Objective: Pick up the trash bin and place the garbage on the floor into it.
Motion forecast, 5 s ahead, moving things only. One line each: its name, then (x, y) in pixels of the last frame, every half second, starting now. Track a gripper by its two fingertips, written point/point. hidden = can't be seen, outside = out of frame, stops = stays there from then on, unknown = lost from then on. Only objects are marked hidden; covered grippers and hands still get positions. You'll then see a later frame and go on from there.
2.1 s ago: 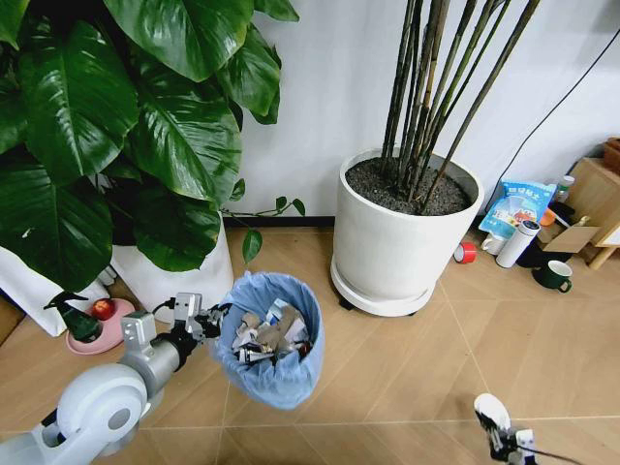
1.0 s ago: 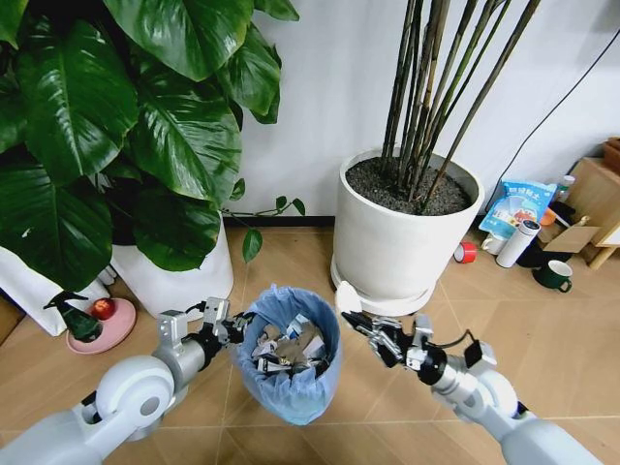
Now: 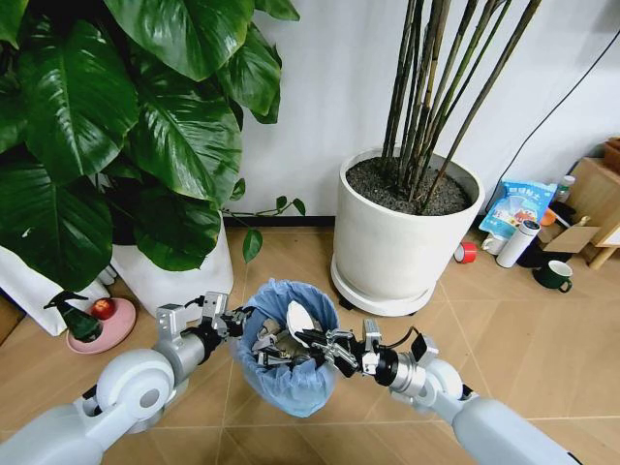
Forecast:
trash bin with blue liner: (287, 348) (288, 347) (287, 345) (284, 344) (268, 348) (234, 346) (186, 335) (174, 338) (173, 343) (175, 339) (176, 331)
white round lid: (300, 324) (293, 330) (311, 332) (312, 335) (293, 340) (261, 340) (216, 328) (204, 331) (204, 336) (205, 332) (206, 325)
robot's left gripper: (252, 308)/(252, 308) (253, 307)/(253, 307) (252, 306)/(252, 306) (250, 306)/(250, 306) (233, 311)/(233, 311) (202, 314)/(202, 314) (144, 306)/(144, 306) (120, 320)/(120, 320) (128, 318)/(129, 318) (130, 313)/(130, 313) (132, 307)/(132, 307)
robot's right gripper: (301, 334)/(301, 334) (300, 327)/(299, 336) (305, 323)/(302, 353) (326, 314)/(321, 351) (379, 286)/(364, 310) (491, 298)/(463, 310) (527, 314)/(492, 320) (552, 332)/(513, 330) (555, 334)/(518, 332) (553, 330)/(516, 329) (552, 329)/(515, 328)

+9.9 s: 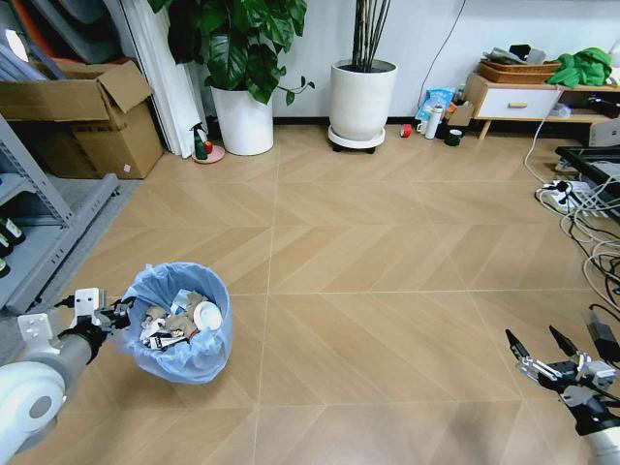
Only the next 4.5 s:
robot's left gripper: (131, 298)/(132, 298) (134, 301)/(134, 301) (134, 312)/(134, 312) (138, 307)/(140, 306) (124, 311)/(144, 304) (107, 289)/(146, 278) (153, 289)/(191, 283) (158, 293)/(196, 287) stops
robot's right gripper: (548, 329)/(511, 333) (548, 331)/(512, 336) (545, 329)/(509, 336) (544, 332)/(507, 338) (547, 332)/(509, 338) (536, 298)/(495, 301) (470, 269)/(439, 268) (444, 274)/(414, 274) stops

